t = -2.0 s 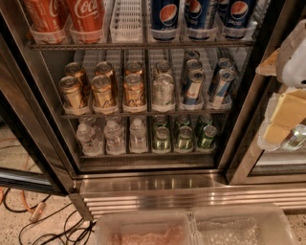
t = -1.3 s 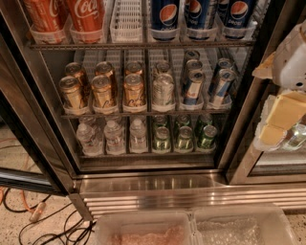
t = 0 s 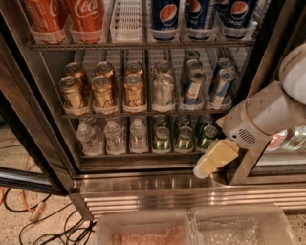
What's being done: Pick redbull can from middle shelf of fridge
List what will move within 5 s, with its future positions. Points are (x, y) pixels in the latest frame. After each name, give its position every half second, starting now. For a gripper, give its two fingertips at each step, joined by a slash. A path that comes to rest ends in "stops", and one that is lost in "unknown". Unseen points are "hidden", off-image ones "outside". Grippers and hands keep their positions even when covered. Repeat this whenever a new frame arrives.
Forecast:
robot gripper with yellow fingers: (197, 174)/(217, 122) (195, 169)/(215, 118) (189, 163)/(213, 118) (180, 154)/(212, 120) (175, 144)/(214, 122) (172, 136)/(214, 119) (171, 131)/(215, 115) (171, 129)/(216, 115) (171, 125)/(219, 116) (170, 118)/(222, 111) (160, 110)/(218, 99)

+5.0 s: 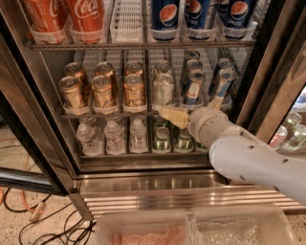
robot gripper with yellow fingers: (160, 110)/(218, 99) (159, 109)/(218, 98) (157, 106)/(217, 98) (164, 104)/(218, 98) (169, 102)/(218, 98) (174, 99)/(216, 97) (179, 96)/(214, 97) (179, 93)/(213, 94) (180, 91)/(212, 91) (181, 89)/(210, 89) (183, 88)/(209, 89)

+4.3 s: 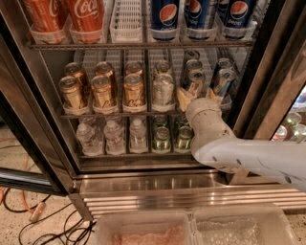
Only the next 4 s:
Red Bull can: (193, 88) (195, 88) (196, 87) (198, 86) (201, 84) (203, 82) (206, 89) (210, 100) (212, 108)
robot gripper with yellow fingers: (180, 89)/(211, 89) (182, 88)/(210, 89) (184, 88)/(208, 88) (187, 86)/(208, 87) (188, 84)/(211, 84) (190, 82)/(214, 82) (193, 90)/(217, 89) (196, 101)/(221, 99) (198, 110)/(224, 108)

